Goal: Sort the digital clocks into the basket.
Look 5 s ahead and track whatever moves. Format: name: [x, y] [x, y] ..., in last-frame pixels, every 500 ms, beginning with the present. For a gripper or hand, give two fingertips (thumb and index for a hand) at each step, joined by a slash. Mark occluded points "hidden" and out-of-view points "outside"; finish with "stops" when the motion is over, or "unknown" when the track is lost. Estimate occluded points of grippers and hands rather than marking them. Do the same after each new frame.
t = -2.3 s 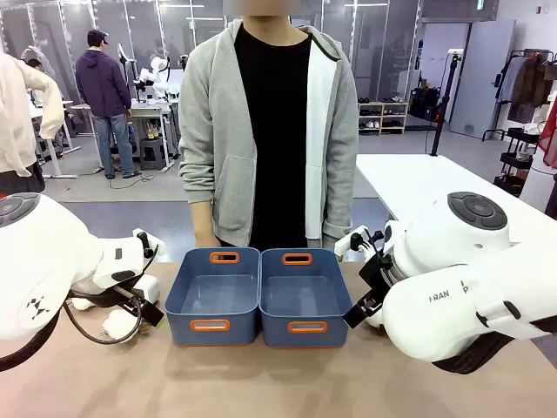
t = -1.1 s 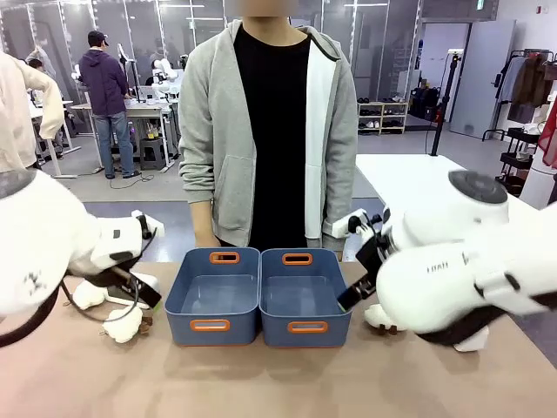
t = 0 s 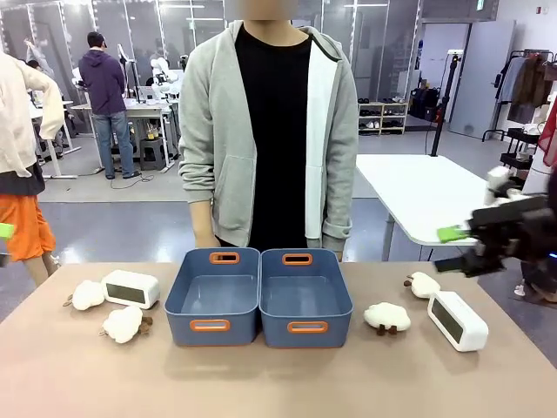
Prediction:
white plush sheep: [124, 324] [124, 324] [124, 324] [124, 324] [131, 308] [175, 287] [225, 293] stops
hand on the left: [219, 257]/[211, 268] [219, 257]/[211, 268] [196, 243]/[194, 255] [170, 265]/[159, 281] [152, 299]/[126, 319] [182, 285]/[163, 301] [229, 284]/[216, 298] [238, 272]/[227, 286] [245, 246]/[238, 256] [211, 260]/[203, 271] [200, 265]/[193, 276]
hand on the right: [328, 266]/[333, 275] [329, 266]/[334, 275] [326, 263]/[331, 273] [321, 257]/[326, 266] [316, 249]/[320, 257] [319, 250]/[324, 258] [332, 253]/[338, 260] [346, 256]/[352, 261] [333, 259]/[339, 266] [324, 246]/[331, 254] [323, 244]/[330, 252]
robot's left gripper: [16, 236]/[13, 260] outside outside stops
robot's right gripper: [429, 267]/[432, 237] [503, 268]/[510, 236] [501, 269]/[508, 237] [502, 270]/[509, 237] [502, 270]/[508, 237] [502, 270]/[509, 237] [502, 270]/[509, 237] [500, 271]/[506, 239] [471, 276]/[450, 266] [477, 288]/[446, 287] [477, 303]/[444, 299]

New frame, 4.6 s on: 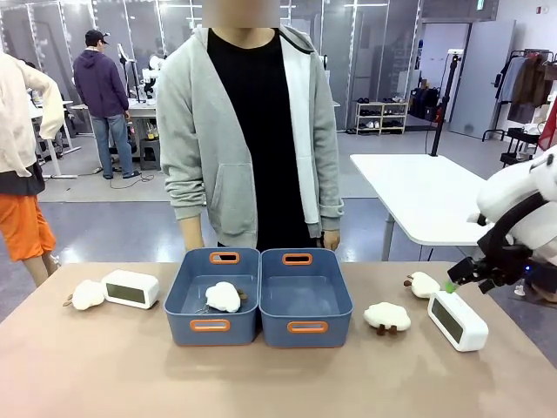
white plush sheep: [423, 285] [423, 285] [423, 285] [423, 285] [423, 285] [423, 285] [420, 286] [401, 276] [373, 235] [235, 249] [211, 309]
white digital clock: [458, 320] [458, 320] [458, 320] [459, 321] [460, 322] [446, 286] [387, 258] [333, 266] [424, 226] [554, 233] [550, 253]
hand on the left: [205, 263]/[197, 274] [199, 266]/[191, 277] [206, 261]/[199, 273] [230, 257]/[223, 269] [253, 253]/[246, 265] [259, 252]/[251, 264] [259, 249]/[250, 262] [258, 246]/[249, 259] [259, 249]/[252, 261] [230, 243]/[220, 254] [210, 244]/[204, 250]
hand on the right: [322, 244]/[329, 252] [323, 244]/[331, 253] [323, 250]/[330, 258] [334, 255]/[341, 262] [346, 259]/[352, 266] [371, 259]/[380, 267] [408, 278]/[430, 293] [387, 269]/[400, 280] [359, 224]/[379, 241] [237, 247]/[247, 266] [211, 258]/[221, 268]
robot's right gripper: [480, 293]/[447, 291] [476, 304]/[442, 300] [465, 314]/[431, 312] [452, 321]/[441, 320] [447, 319]/[447, 319] [449, 277]/[431, 277] [373, 256]/[356, 259] [330, 259]/[315, 265] [406, 219]/[399, 226] [530, 213]/[544, 228] [524, 236]/[538, 249]

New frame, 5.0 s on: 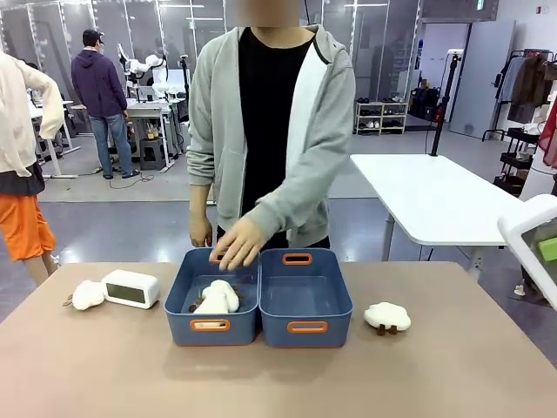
white plush sheep: [87, 295] [87, 295] [87, 295] [87, 295] [87, 295] [87, 295] [87, 295] [87, 295] [87, 295] [87, 295] [80, 283]
white digital clock: [550, 253] [439, 245] [329, 238] [312, 257] [303, 284] [304, 301] stops
hand on the left: [210, 244]/[204, 250] [227, 250]/[220, 259] [245, 257]/[237, 267] [235, 264]/[227, 275] [234, 265]/[226, 276] [252, 258]/[245, 269] [253, 250]/[246, 260] [217, 252]/[210, 260] [157, 260]/[149, 267] [96, 268]/[89, 274] [72, 266]/[60, 270]
hand on the right: [211, 258]/[221, 268] [272, 252]/[279, 261] [332, 246]/[337, 253] [339, 244]/[344, 250] [344, 246]/[349, 252] [353, 256]/[359, 261] [351, 263]/[357, 271] [337, 266]/[344, 275] [316, 266]/[322, 275] [294, 266]/[300, 276] [295, 266]/[300, 276]
robot's right gripper: [524, 236]/[538, 249] [449, 230]/[453, 243] [296, 226]/[293, 241] [299, 254]/[296, 267] [292, 282]/[289, 295] [296, 287]/[292, 308] [299, 280]/[294, 304] [298, 282]/[293, 306] [297, 281]/[292, 304] [334, 246]/[334, 268] [417, 247]/[414, 269]

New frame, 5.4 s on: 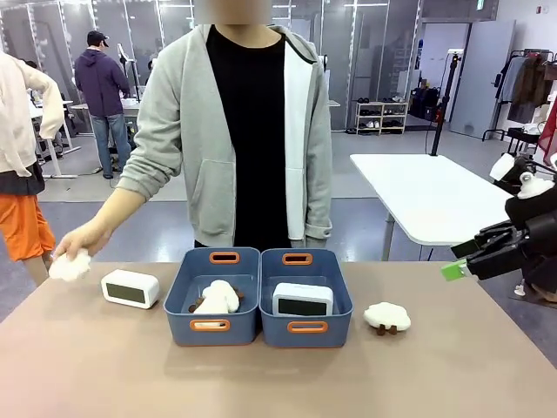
white plush sheep: [70, 266] [158, 232] [224, 281] [237, 290] [239, 284] stops
white plush sheep: [386, 318] [386, 318] [386, 318] [386, 318] [386, 318] [386, 318] [386, 318] [386, 318] [384, 315] [380, 303] [344, 263]
hand on the left: [71, 259]/[54, 260] [151, 227]/[141, 233] [220, 273]/[213, 283] [219, 276]/[211, 287] [203, 264]/[193, 273] [209, 257]/[200, 268] [218, 253]/[210, 265] [227, 247]/[219, 259] [231, 244]/[223, 252] [229, 245]/[221, 252] [224, 246]/[216, 255]
hand on the right: [307, 266]/[312, 276] [321, 266]/[327, 276] [336, 262]/[341, 272] [334, 261]/[339, 271] [329, 261]/[334, 271] [325, 261]/[331, 271] [330, 260]/[336, 270] [354, 261]/[364, 273] [370, 289]/[381, 307] [369, 292]/[386, 310] [335, 253]/[352, 272]
robot's left gripper: outside outside outside [20, 225]/outside [42, 237]/[32, 211] [67, 232]/[68, 202] [135, 269]/[151, 238] [117, 283]/[139, 257] [119, 285]/[138, 262] [130, 291]/[144, 275] [133, 302]/[141, 292]

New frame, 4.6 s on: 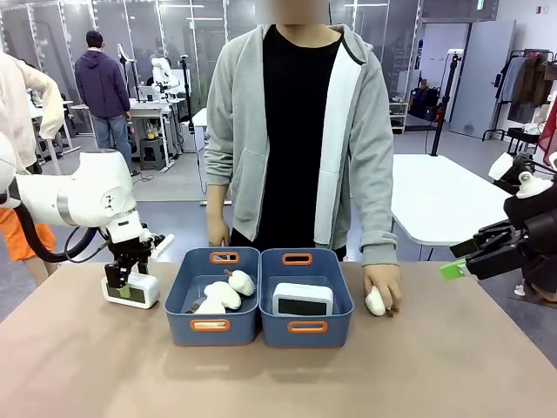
white plush sheep: [379, 300] [335, 253] [257, 252] [222, 294] [242, 305] stops
white digital clock: [131, 289] [131, 288] [115, 261] [56, 220] hidden hidden [164, 188] [255, 210] [286, 236] [288, 250] [312, 274]
hand on the left: [228, 245]/[220, 253] [222, 246]/[215, 255] [219, 246]/[213, 256] [217, 247]/[210, 257] [215, 250]/[208, 261] [211, 256]/[203, 267] [206, 262]/[198, 273] [217, 256]/[210, 267] [239, 249]/[231, 261] stops
hand on the right: [368, 291]/[387, 308] [327, 243]/[343, 263] [258, 235]/[264, 258] [231, 260]/[240, 273] [254, 237]/[261, 250] [289, 242]/[295, 252] [325, 246]/[329, 254] [332, 244]/[335, 251] [342, 260]/[347, 268] [346, 267]/[352, 276] [339, 268]/[346, 278]
robot's left gripper: [133, 294]/[141, 285] [136, 298]/[139, 296] [134, 271]/[138, 260] [41, 230]/[37, 222] outside [22, 205]/[20, 187] [159, 207]/[165, 185] [256, 226]/[265, 205] [286, 249]/[294, 232] [293, 268]/[301, 249] [288, 268]/[300, 239]

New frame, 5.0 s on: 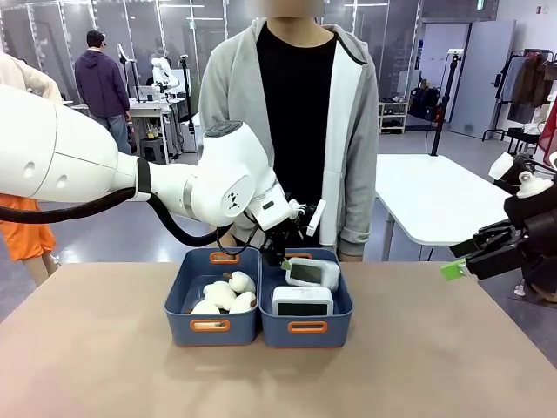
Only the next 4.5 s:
white digital clock: [312, 274] [293, 281] stops
hand on the left: [243, 249]/[235, 260] [218, 255]/[210, 266] stops
hand on the right: [339, 268]/[346, 278] [328, 266]/[333, 276] stops
robot's left gripper: [288, 268]/[300, 239] [285, 265]/[298, 235] [287, 267]/[300, 238] [288, 267]/[300, 237] [277, 258]/[285, 231] [198, 264]/[213, 245] [132, 282]/[142, 278] [107, 265]/[113, 270] [113, 267]/[119, 271] [113, 267]/[119, 271]

